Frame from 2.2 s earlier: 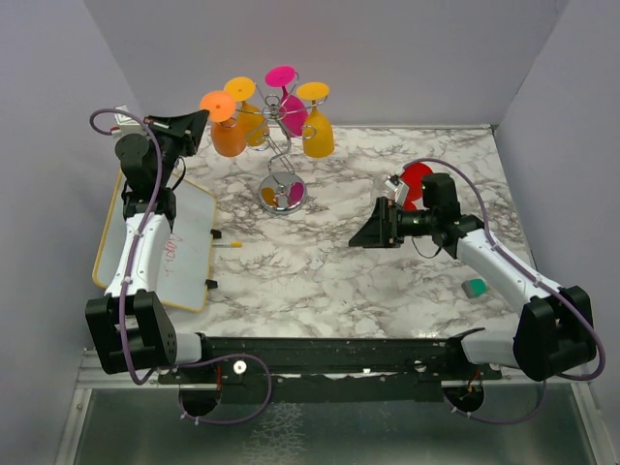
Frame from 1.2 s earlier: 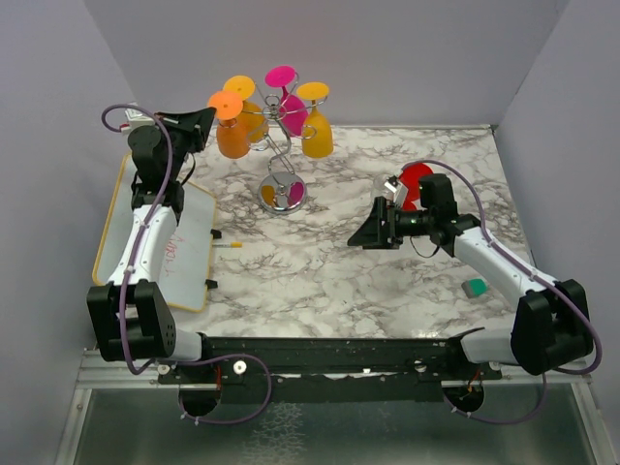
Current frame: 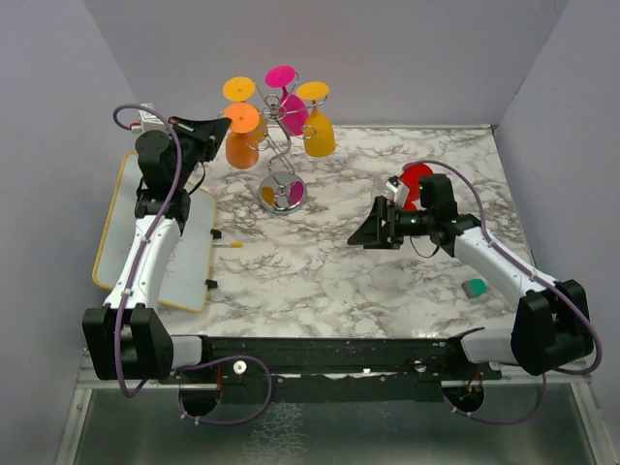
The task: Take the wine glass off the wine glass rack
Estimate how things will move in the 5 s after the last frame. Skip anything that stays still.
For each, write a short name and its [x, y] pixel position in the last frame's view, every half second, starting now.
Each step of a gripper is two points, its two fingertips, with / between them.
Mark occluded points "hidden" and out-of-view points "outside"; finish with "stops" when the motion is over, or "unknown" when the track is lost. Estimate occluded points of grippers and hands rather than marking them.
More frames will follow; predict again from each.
orange wine glass: [241, 144] [232, 156] [226, 171] [275, 232] [310, 252] [312, 251] [314, 252] [315, 251] [316, 248] [316, 246] [316, 241]
robot's left gripper: [227, 118]/[227, 118] [224, 135]/[224, 135] [216, 149]/[216, 149] [270, 225]/[270, 225] [306, 248]/[306, 248] [307, 247]/[307, 247] [307, 247]/[308, 248] [313, 263]/[316, 267] [322, 263]/[325, 266] [324, 263]/[325, 263] [328, 270]/[328, 270]
robot's right gripper: [349, 240]/[364, 245] [350, 241]/[365, 246] [350, 243]/[364, 249] [352, 232]/[357, 237] [333, 242]/[336, 240] [321, 251]/[323, 250] [323, 251]/[323, 251] [325, 248]/[325, 248] [325, 248]/[325, 248] [326, 252]/[326, 251] [327, 250]/[333, 243]

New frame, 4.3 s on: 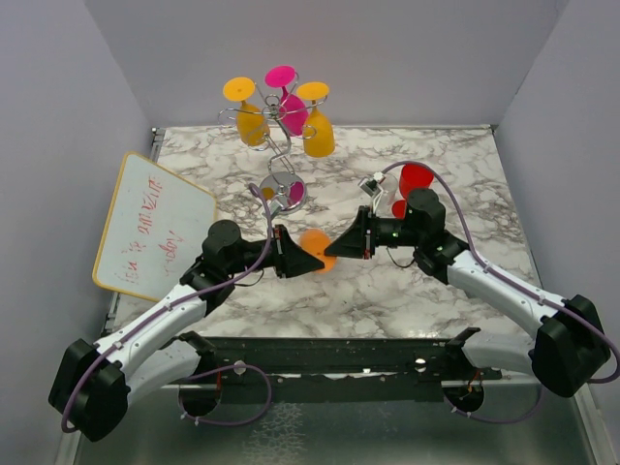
orange wine glass: [316, 248] [316, 243] [318, 242] [321, 247] [324, 252] [327, 256] [329, 260] [333, 263] [335, 266] stops
robot's left gripper: [323, 262]/[324, 263] [326, 266]/[326, 266] [322, 276]/[322, 276] [318, 292]/[318, 292] [319, 296]/[319, 296] [317, 306]/[317, 306] [317, 307]/[317, 307] [316, 311]/[316, 311] [316, 314]/[316, 314] stops
robot's right gripper: [325, 251]/[325, 251] [326, 254]/[328, 251] [337, 235]/[348, 224] [342, 221]/[362, 210] [345, 207]/[365, 197] [337, 224]/[341, 217] [334, 239]/[338, 235] [337, 242]/[337, 241] [339, 245]/[338, 245] stops

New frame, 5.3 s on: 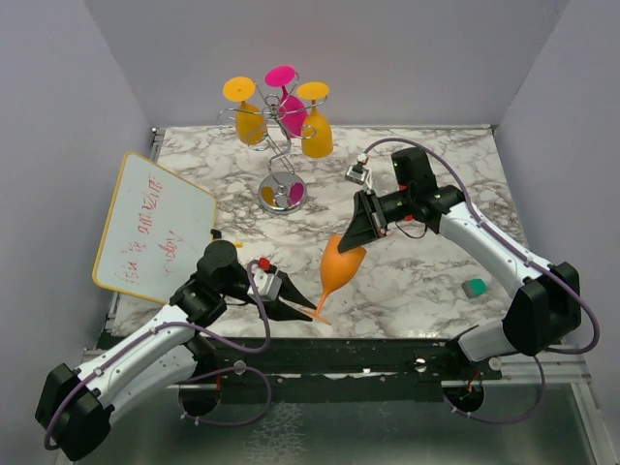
orange wine glass: [337, 269] [338, 264] [346, 252] [366, 227] [359, 215] [353, 203] [353, 194] stops
robot's left gripper: [316, 310]/[313, 319] [315, 294]/[312, 313] [288, 241]/[305, 276] [245, 223]/[278, 241] [238, 226]/[273, 241] [234, 227]/[269, 240] stops
robot's right gripper: [338, 249]/[338, 249] [337, 246]/[337, 246] [341, 242]/[343, 241] [355, 228]/[356, 227] [350, 215]/[352, 214] [345, 207]/[346, 206] [345, 196]/[347, 196] [345, 191]/[346, 190] stops

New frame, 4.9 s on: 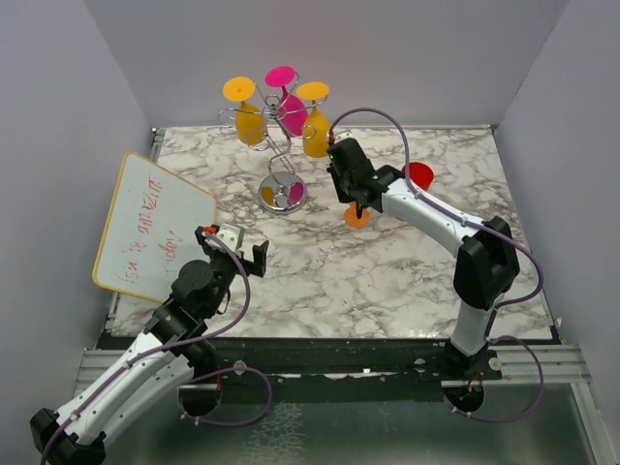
robot's left gripper: [232, 228]/[267, 240] [231, 228]/[267, 240] [232, 228]/[267, 241] [232, 229]/[267, 241] [232, 229]/[267, 241] [232, 230]/[267, 242] [235, 224]/[270, 235] [227, 216]/[258, 216] [202, 160]/[230, 154] [187, 95]/[208, 86] [206, 95]/[218, 84]
robot's right gripper: [344, 191]/[348, 190] [344, 191]/[349, 189] [345, 188]/[351, 186] [346, 187]/[352, 184] [342, 189]/[350, 186] [349, 186]/[371, 180] [336, 249]/[354, 240] [334, 251]/[349, 244] [340, 247]/[357, 240] [339, 239]/[357, 232] [341, 238]/[360, 232]

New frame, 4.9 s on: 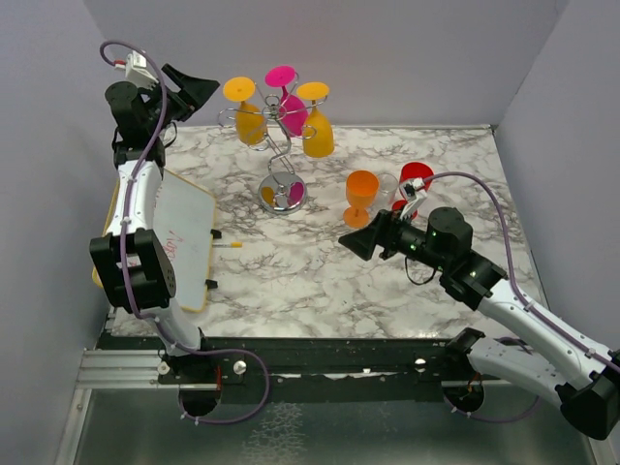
yellow wine glass: [249, 117] [249, 117] [249, 117] [251, 116] [248, 111] [245, 108] [245, 107] [244, 102] [250, 99] stops
robot's left gripper: [202, 92]/[214, 81] [219, 91]/[228, 82] [226, 95]/[232, 88] [229, 93]/[233, 88] [231, 89]/[232, 88] [232, 88]/[232, 88] [228, 82]/[228, 82] [226, 77]/[226, 77] [236, 75]/[236, 75] [240, 80]/[240, 80] [236, 81]/[236, 81]
robot's right gripper: [341, 237]/[359, 232] [341, 238]/[360, 234] [344, 238]/[364, 234] [344, 238]/[365, 234] [345, 238]/[365, 234] [345, 237]/[365, 234] [346, 236]/[367, 234] [348, 236]/[369, 234] [349, 237]/[371, 236] [350, 236]/[372, 235] [354, 235]/[377, 235]

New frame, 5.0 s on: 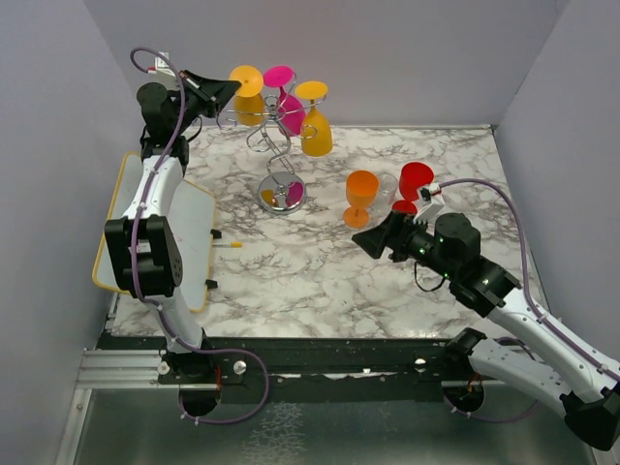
yellow wine glass: [249, 103] [249, 103] [229, 106] [207, 113] [184, 121] [160, 134] [217, 192] [280, 248] [293, 250] [307, 252] [318, 253]
robot's left gripper: [236, 81]/[236, 81] [235, 81]/[235, 81] [237, 85]/[237, 85] [213, 86]/[213, 86] [168, 100]/[168, 100] [169, 126]/[169, 126] [216, 180]/[216, 180] [284, 245]/[284, 245] [306, 246]/[306, 246] [312, 250]/[312, 250] [311, 257]/[315, 260]
robot's right gripper: [355, 234]/[377, 234] [355, 233]/[377, 234] [354, 233]/[375, 235] [352, 235]/[374, 238] [351, 236]/[374, 239] [344, 245]/[363, 244] [345, 246]/[361, 245] [332, 250]/[341, 245] [326, 256]/[329, 253] stops

